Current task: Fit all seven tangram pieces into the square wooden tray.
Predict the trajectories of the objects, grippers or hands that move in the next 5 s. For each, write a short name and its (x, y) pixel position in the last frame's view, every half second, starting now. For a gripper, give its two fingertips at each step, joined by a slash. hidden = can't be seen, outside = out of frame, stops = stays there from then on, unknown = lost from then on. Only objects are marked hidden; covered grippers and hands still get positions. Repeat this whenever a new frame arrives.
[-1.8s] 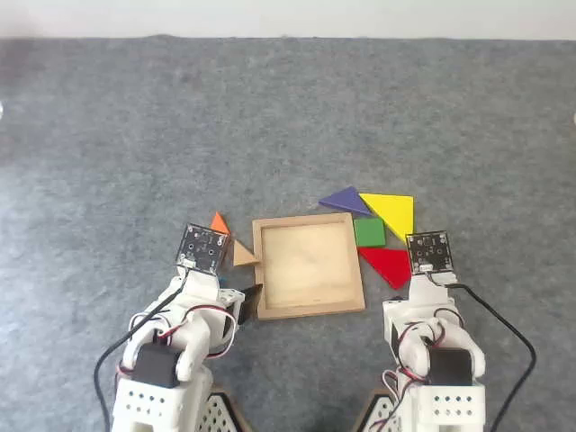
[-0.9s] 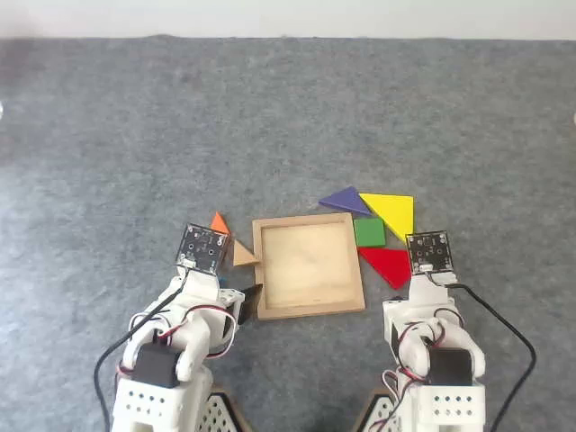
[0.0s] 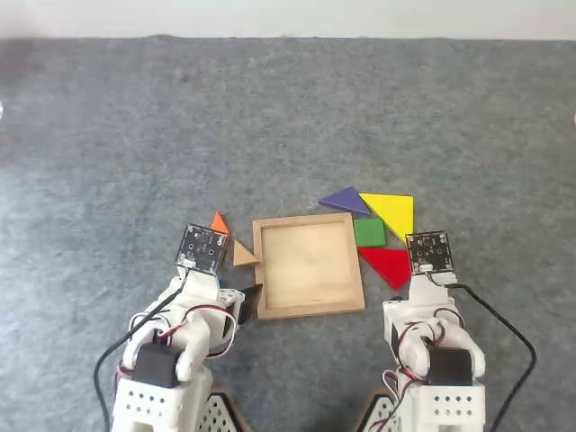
left gripper: (203, 286)/(261, 285) (203, 286)/(261, 285) (203, 286)/(261, 285) (203, 286)/(261, 285) (200, 283)/(256, 282) (185, 271)/(238, 272) (173, 258)/(225, 259) (167, 240)/(224, 241) (153, 229)/(211, 231) stops
right gripper: (399, 297)/(412, 295) (399, 297)/(412, 295) (399, 297)/(412, 295) (399, 297)/(412, 295) (400, 298)/(415, 293) (407, 300)/(426, 287) (408, 289)/(432, 269) (394, 244)/(425, 219) (383, 225)/(418, 198) (387, 220)/(418, 195) (388, 218)/(416, 194)

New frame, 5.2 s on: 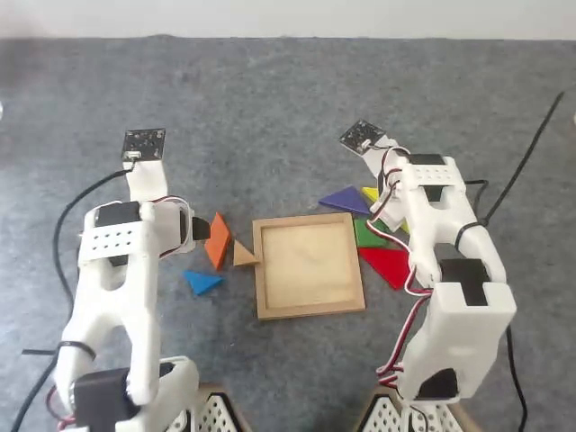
yellow triangle: (397, 207) (400, 197) (413, 192) (424, 191) (429, 191) (379, 212) (330, 234) (290, 252) (291, 255) stops
left gripper: (151, 229)/(210, 229) (151, 229)/(210, 229) (151, 229)/(210, 229) (151, 229)/(210, 229) (151, 229)/(210, 229) (122, 229)/(178, 223) (93, 229)/(145, 217) (70, 229)/(120, 211) (71, 229)/(121, 211) (78, 227)/(128, 208) (79, 227)/(130, 208)
right gripper: (388, 218)/(415, 194) (392, 207)/(419, 186) (400, 201)/(431, 183) (409, 197)/(443, 183) (412, 195)/(448, 185) (368, 223)/(394, 203) (325, 250)/(339, 221) (290, 271)/(296, 236) (288, 269)/(298, 234) (295, 247)/(302, 215) (293, 256)/(301, 239)

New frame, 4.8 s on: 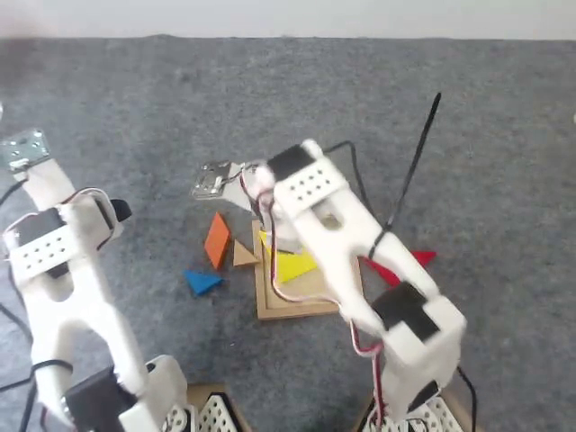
yellow triangle: (292, 257) (292, 257) (292, 257) (295, 254) (298, 250) (303, 244) (307, 238) stops
left gripper: (79, 227)/(130, 208) (79, 227)/(131, 208) (79, 227)/(131, 208) (79, 227)/(131, 208) (79, 227)/(131, 208) (79, 227)/(131, 208) (81, 226)/(132, 208) (84, 225)/(135, 207) (86, 225)/(138, 207) stops
right gripper: (290, 252)/(299, 229) (297, 262)/(305, 254) (308, 266)/(315, 258) (304, 265)/(312, 257) (301, 264)/(308, 256) (306, 253)/(313, 245) (346, 235)/(353, 229) (390, 243)/(398, 234) (392, 262)/(399, 242) (395, 282)/(401, 250) (396, 291)/(404, 251)

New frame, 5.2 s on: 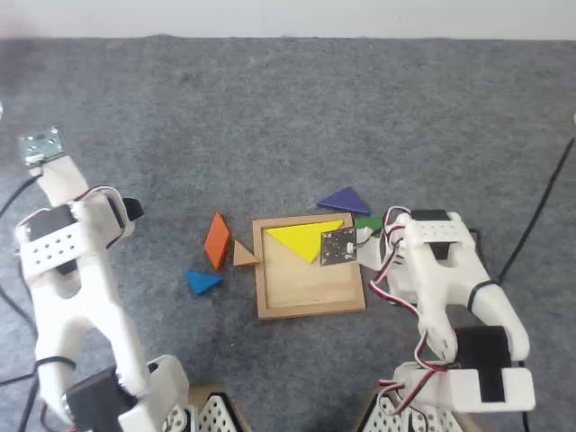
red triangle: hidden (400, 269) (401, 271) hidden hidden hidden (410, 277) hidden (410, 281) stops
right gripper: (396, 293)/(405, 249) (399, 293)/(407, 251) (398, 292)/(407, 253) (388, 291)/(402, 251) (378, 291)/(396, 249) (396, 293)/(416, 253) (400, 291)/(425, 255) (396, 294)/(426, 259) (394, 295)/(425, 264) (392, 293)/(425, 268) (389, 288)/(422, 269)

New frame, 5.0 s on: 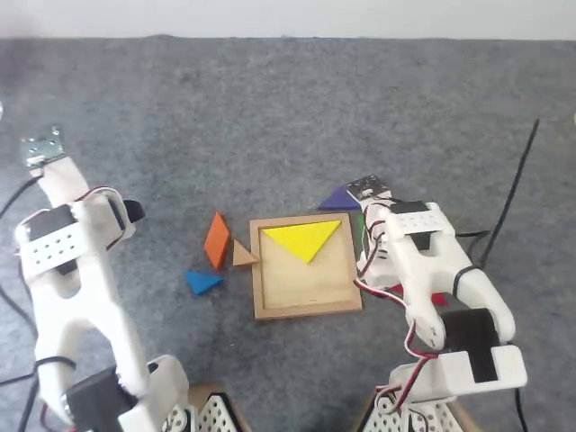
red triangle: (409, 279) (409, 279) (407, 277) (401, 259) hidden hidden (280, 274) stops
left gripper: (91, 226)/(144, 210) (91, 226)/(144, 210) (91, 226)/(144, 210) (85, 227)/(137, 209) (50, 244)/(95, 219) (13, 272)/(51, 240) (20, 282)/(57, 250) (23, 286)/(61, 254) (23, 286)/(61, 255) (41, 271)/(83, 243) (52, 261)/(97, 236)
right gripper: (389, 288)/(422, 269) (389, 288)/(419, 270) (389, 286)/(418, 268) (374, 262)/(399, 240) (337, 257)/(343, 229) (300, 267)/(282, 243) (295, 272)/(268, 260) (291, 273)/(245, 247) (293, 260)/(277, 234) (287, 278)/(290, 264) (280, 284)/(287, 276)

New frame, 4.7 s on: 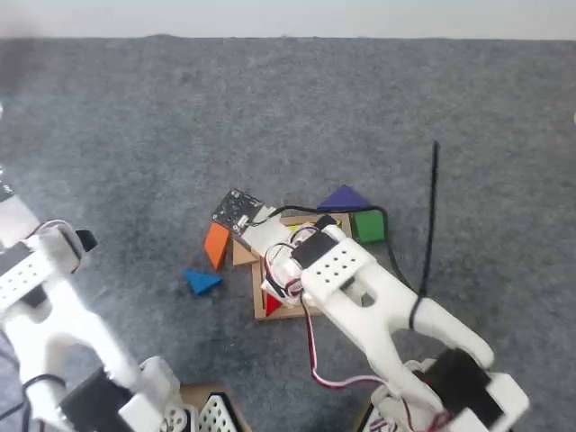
yellow triangle: (304, 238) (304, 238) (304, 237) (303, 237) (303, 237) (303, 237) (303, 237) (303, 237) (304, 237) (313, 237) (320, 237)
red triangle: (280, 274) (277, 269) (275, 265) (275, 265) (275, 265) (275, 265) (275, 265) (275, 265) (276, 265) (283, 264) (289, 263)
orange parallelogram: (217, 240) (217, 240) (217, 240) (217, 240) (215, 240) (216, 237) (261, 237) (306, 238) (332, 245) (341, 250) (348, 256)
square wooden tray: (304, 266) (304, 266) (304, 266) (304, 266) (304, 266) (304, 266) (304, 266) (304, 266) (305, 266) (312, 266) (318, 266)
green square: (372, 228) (372, 228) (372, 228) (372, 228) (372, 228) (372, 228) (372, 228) (372, 228) (372, 228) (379, 229) (386, 231)
left gripper: (49, 264)/(95, 238) (53, 260)/(98, 235) (96, 248)/(143, 239) (181, 229)/(228, 248) (193, 230)/(233, 246) (205, 230)/(235, 239) (251, 230)/(278, 239) (296, 229)/(322, 239) (321, 239)/(346, 246) (330, 243)/(355, 251) (337, 248)/(363, 258)
right gripper: (284, 288)/(292, 280) (277, 281)/(284, 273) (314, 278)/(321, 271) (399, 280)/(407, 276) (405, 280)/(413, 277) (405, 280)/(413, 277) (406, 280)/(414, 277) (407, 280)/(415, 277) (417, 280)/(425, 277) stops

